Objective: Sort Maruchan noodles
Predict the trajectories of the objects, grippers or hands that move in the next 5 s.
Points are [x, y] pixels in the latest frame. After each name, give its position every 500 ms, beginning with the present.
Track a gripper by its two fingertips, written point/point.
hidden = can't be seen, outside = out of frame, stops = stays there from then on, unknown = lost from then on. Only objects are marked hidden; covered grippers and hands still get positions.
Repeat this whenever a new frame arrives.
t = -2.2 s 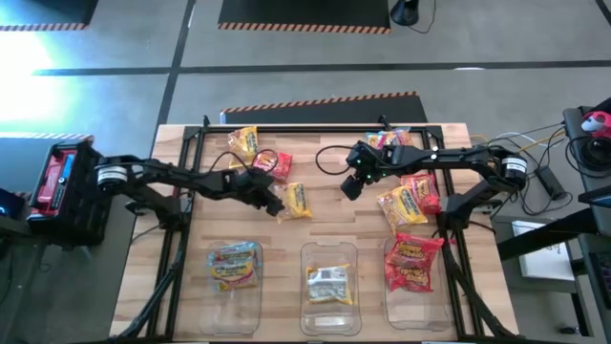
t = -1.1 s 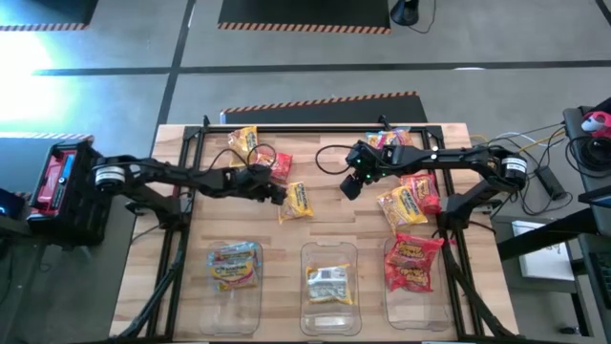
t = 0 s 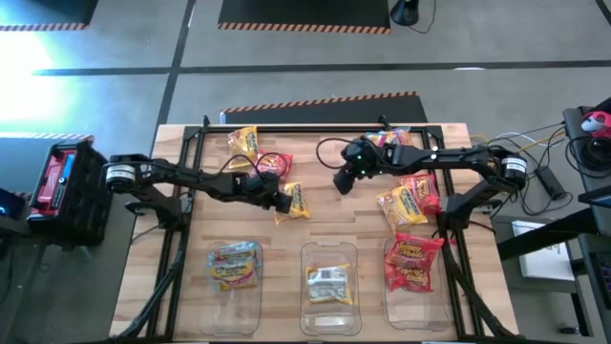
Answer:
robot's right gripper: [335, 175]/[342, 168] [315, 163]/[321, 157] [313, 158]/[318, 152] [310, 168]/[317, 164] [308, 188]/[315, 186] [307, 191]/[313, 189] [308, 192]/[314, 190] [308, 192]/[314, 190] [309, 185]/[315, 183] [305, 187]/[310, 185] [302, 187]/[307, 185]

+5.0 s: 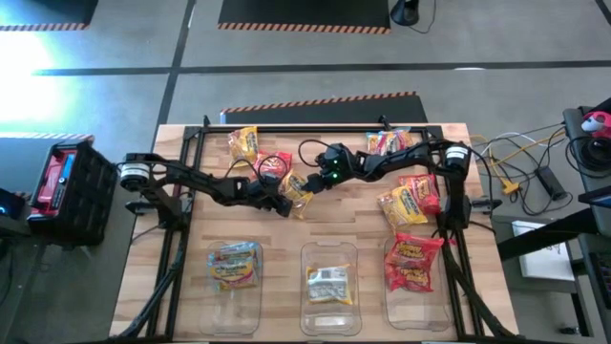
yellow Maruchan noodle packet: [295, 194] [294, 194] [294, 194] [295, 196] [297, 200] [300, 203] [312, 223] [323, 244] [324, 249] stops
robot's left gripper: [283, 204]/[288, 206] [284, 204]/[289, 206] [285, 203]/[290, 205] [288, 208]/[293, 210] [281, 217]/[286, 219] [265, 204]/[270, 206] stops
robot's right gripper: [302, 187]/[307, 185] [299, 189]/[304, 187] [299, 191]/[302, 189] [301, 194]/[304, 193] [302, 197]/[305, 195] [306, 197]/[307, 196] [323, 216]/[321, 214] [332, 246]/[332, 241] [333, 249]/[333, 243] [333, 254]/[333, 247] [336, 252]/[337, 241]

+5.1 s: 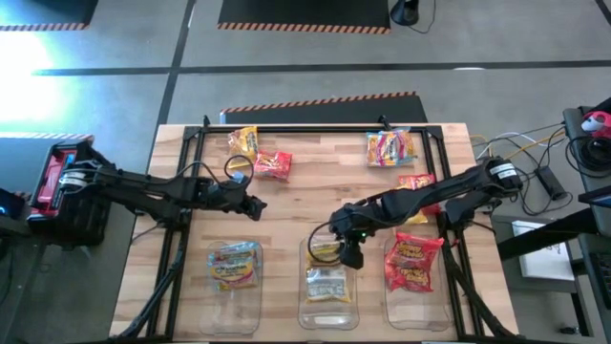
red Maruchan noodle packet: [273, 166] [273, 166] [273, 166] [275, 164] [276, 162] [276, 162] [277, 161] [286, 164] [317, 187] stops
robot's left gripper: [261, 202]/[266, 204] [262, 184]/[267, 185] [261, 174]/[267, 173] [274, 173]/[279, 170] [300, 177]/[306, 176] [285, 168]/[292, 168] [274, 166]/[281, 166] [281, 172]/[288, 173] [307, 185]/[312, 190] [308, 193]/[314, 195] [305, 192]/[311, 193]
robot's right gripper: [336, 251]/[337, 240] [334, 222]/[335, 211] [326, 183]/[329, 173] [333, 163]/[337, 154] [341, 164]/[343, 155] [344, 165]/[346, 156] [344, 173]/[346, 164] [346, 174]/[348, 166] [343, 173]/[345, 164] [334, 173]/[337, 166] [338, 165]/[342, 160]

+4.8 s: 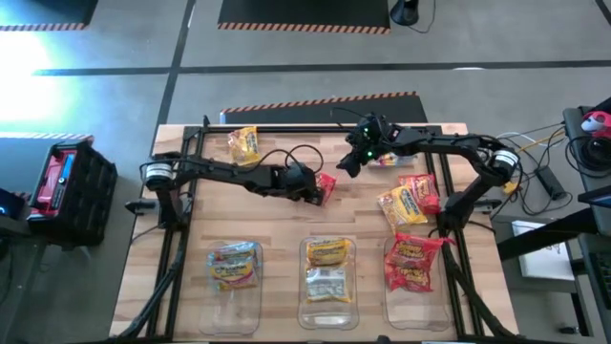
robot's right gripper: [337, 166]/[340, 162] [340, 159]/[345, 154] [335, 171]/[338, 167] [333, 179]/[337, 174] [329, 175]/[333, 170] [326, 182]/[328, 175] [325, 183]/[328, 175] [324, 191]/[327, 183] stops

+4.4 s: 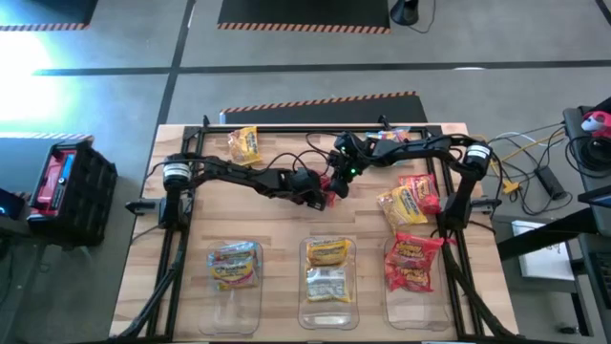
red Maruchan noodle packet: [321, 188] [324, 188] [327, 187] [340, 193] [350, 189] [374, 240] [401, 272] [408, 272] [408, 274] stops
robot's left gripper: [311, 197]/[317, 199] [310, 191]/[317, 194] [289, 188]/[296, 190] [281, 200]/[289, 200] [278, 200]/[285, 202] [280, 204]/[286, 207] [283, 204]/[289, 208] [283, 205]/[289, 209] [284, 204]/[290, 208] [295, 201]/[301, 205] [324, 200]/[328, 205]
robot's right gripper: [325, 189]/[326, 184] [326, 189]/[328, 185] [335, 189]/[336, 185] [348, 194]/[348, 190] [360, 192]/[360, 188] [386, 243]/[386, 238] [412, 278]/[413, 271] [425, 279]/[425, 272] [425, 275]/[424, 266] [427, 275]/[426, 262] [402, 230]/[406, 219]

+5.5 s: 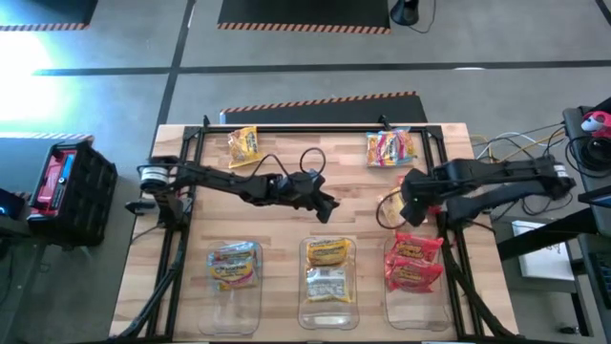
yellow Maruchan noodle packet: [402, 207] [402, 207] [399, 209] [396, 211] [393, 213] [378, 206] [364, 200] stops
robot's left gripper: [334, 200]/[338, 204] [346, 201]/[350, 205] [357, 204]/[360, 208] [355, 206]/[359, 210] [354, 206]/[358, 210] [354, 206]/[358, 210] [354, 204]/[357, 209] [346, 198]/[351, 202] [341, 200]/[346, 203] [351, 201]/[355, 205] [352, 202]/[356, 207]
robot's right gripper: [413, 205]/[420, 197] [408, 206]/[414, 199] [402, 206]/[408, 200] [388, 208]/[394, 204] [391, 220]/[395, 215] [379, 212]/[382, 207] [361, 203]/[365, 198] [367, 202]/[370, 197] [371, 202]/[374, 197] [379, 204]/[382, 199] [378, 200]/[382, 196]

